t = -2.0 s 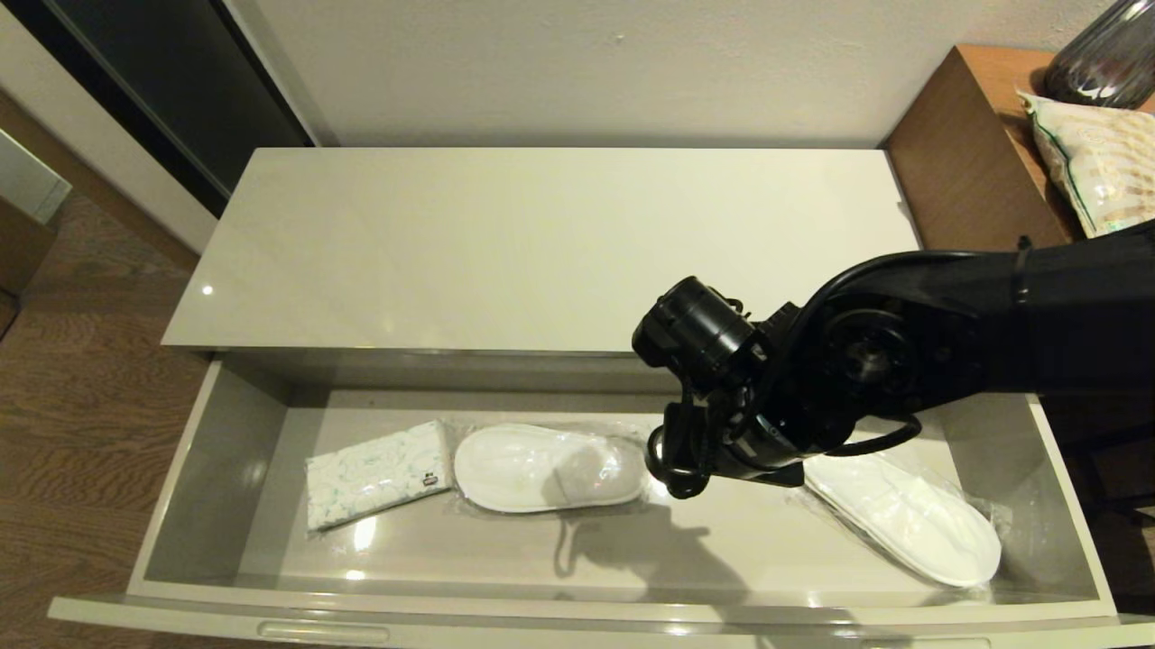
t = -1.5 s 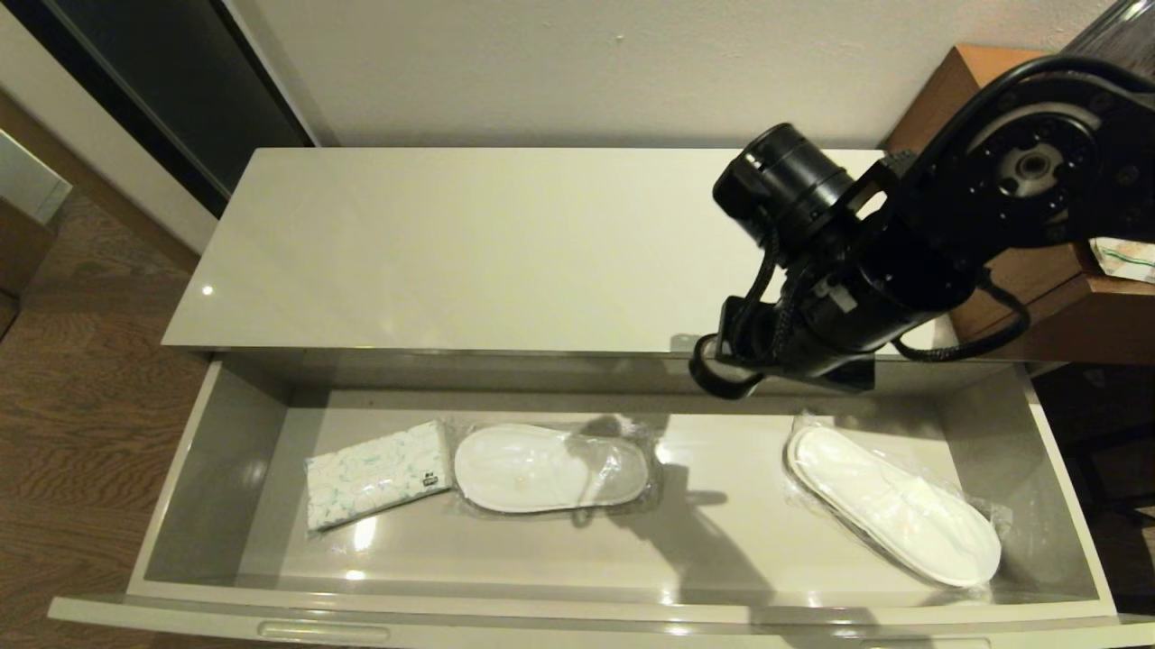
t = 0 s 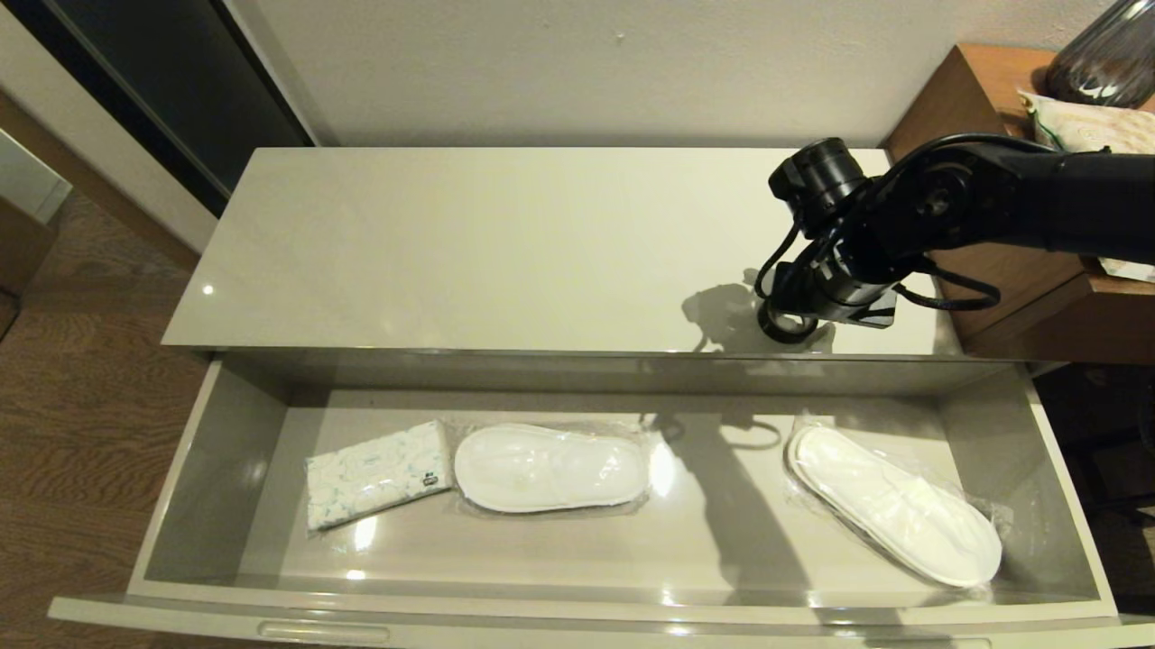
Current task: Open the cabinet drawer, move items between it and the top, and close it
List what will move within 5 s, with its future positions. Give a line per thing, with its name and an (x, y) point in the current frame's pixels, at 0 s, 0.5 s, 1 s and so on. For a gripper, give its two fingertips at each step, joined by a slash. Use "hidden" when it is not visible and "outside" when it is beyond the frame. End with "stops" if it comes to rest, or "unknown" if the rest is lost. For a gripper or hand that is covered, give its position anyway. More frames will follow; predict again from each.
robot's right gripper: (781, 309)/(837, 317) (780, 297)/(868, 306) (756, 355)/(875, 368) (740, 413)/(881, 426) (698, 482)/(848, 480) (652, 533)/(798, 521) (601, 549)/(738, 538) (606, 553)/(674, 547) (714, 489)/(717, 489) (979, 386)/(983, 387) outside

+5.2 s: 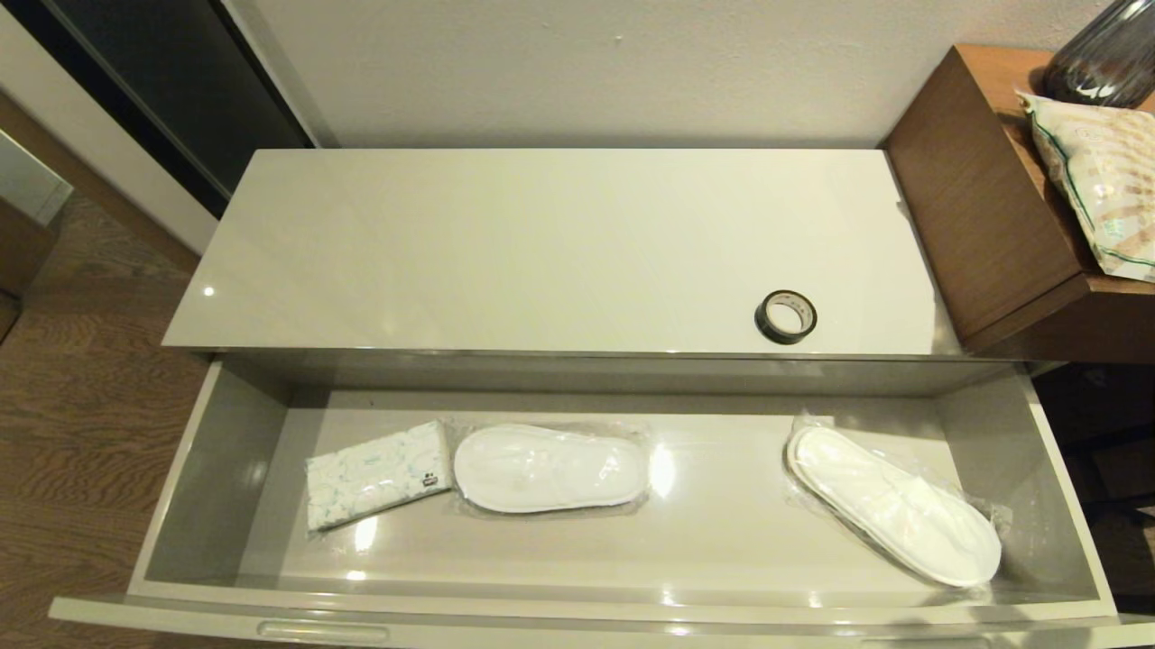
robot's left gripper: outside outside outside outside outside outside outside outside outside outside (136, 618)/(141, 619)

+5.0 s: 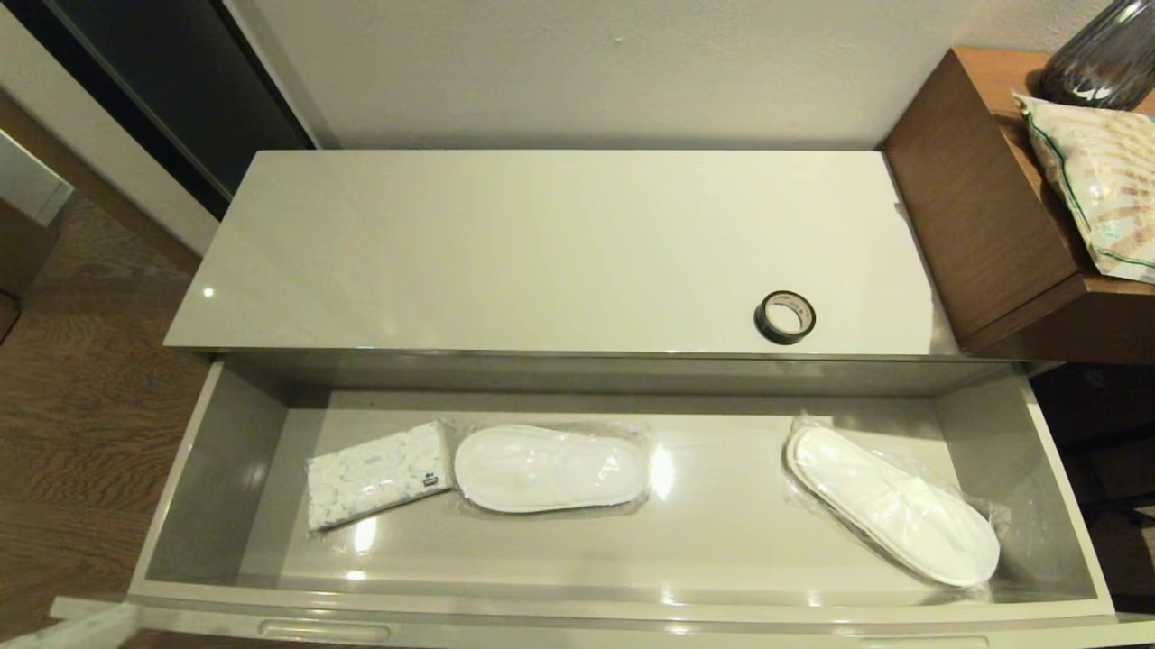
robot's left gripper: (136, 618)/(141, 619) (250, 587)/(253, 587) (297, 572)/(301, 572) (307, 590)/(310, 590) (301, 508)/(305, 508) (319, 451)/(322, 453) (310, 434)/(313, 436) (338, 452)/(340, 454) (379, 448)/(381, 450) (371, 455)/(372, 457) (370, 462)/(372, 465)

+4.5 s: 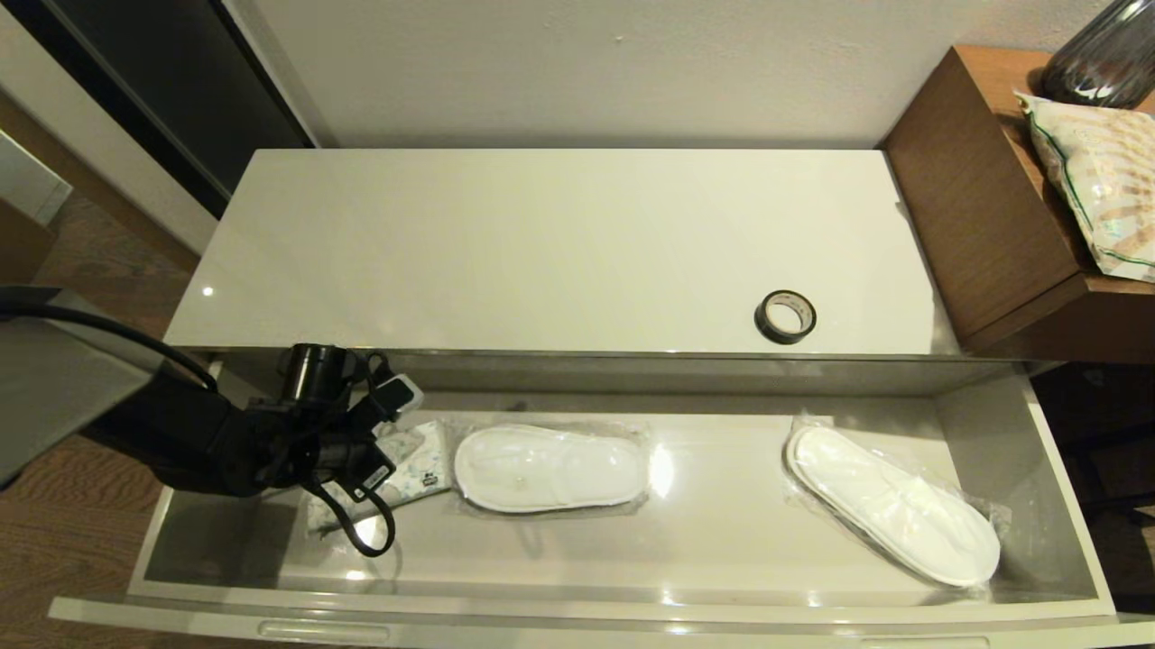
robot's left gripper: (370, 456)/(372, 458) (370, 463)/(372, 465) (375, 455)/(377, 457) (364, 426)/(366, 428) (363, 399)/(365, 400) (362, 399)/(365, 400) (375, 402)/(377, 403) (380, 407)/(383, 408) (382, 404)/(384, 406) (387, 415)/(390, 417) (388, 422)/(391, 423)

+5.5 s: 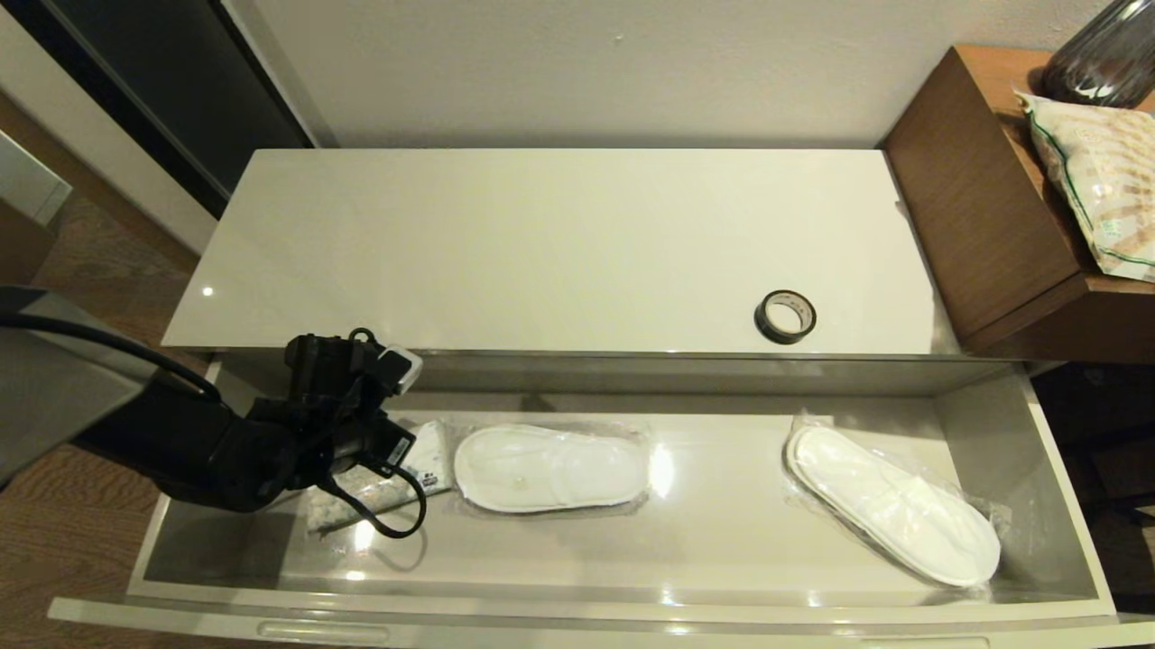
patterned white tissue pack: (379, 474) (379, 474) (379, 474) (379, 474) (379, 474) (379, 474) (379, 474) (379, 474) (384, 471) (386, 464) (387, 450)
robot's left gripper: (384, 431)/(387, 432) (375, 457)/(377, 458) (367, 467)/(370, 469) (360, 481)/(363, 482) (366, 520)/(369, 522) (386, 465)/(419, 483) (373, 457)/(426, 484) (388, 430)/(446, 458) (398, 429)/(456, 462) (399, 451)/(456, 487) (417, 454)/(452, 476)

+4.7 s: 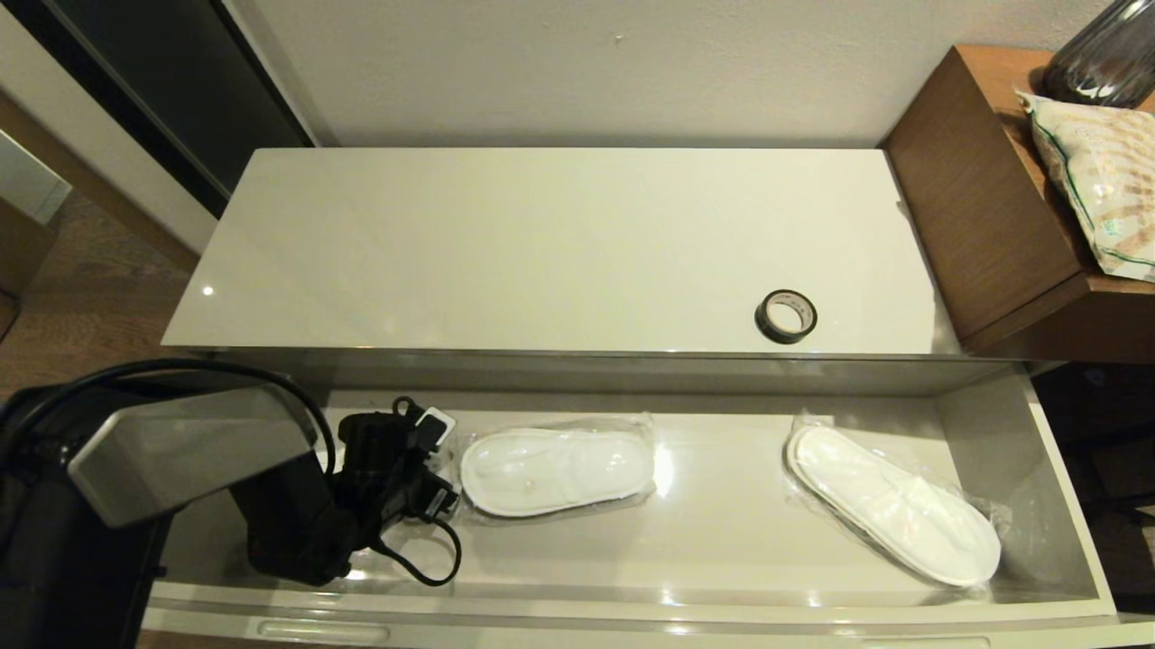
patterned white tissue pack: (386, 462) (388, 445) (386, 445) (373, 447) (360, 437) (347, 426) (304, 422) (286, 395) (329, 332) (375, 267) (396, 236)
robot's left gripper: (401, 455)/(458, 491) (424, 450)/(452, 467) (427, 445)/(447, 457) (412, 438)/(423, 445) (406, 420)/(417, 427) (390, 414)/(402, 422) (333, 453)/(347, 464) (300, 408)/(317, 421) (381, 208)/(398, 214) (428, 224)/(447, 230) (415, 214)/(475, 230)

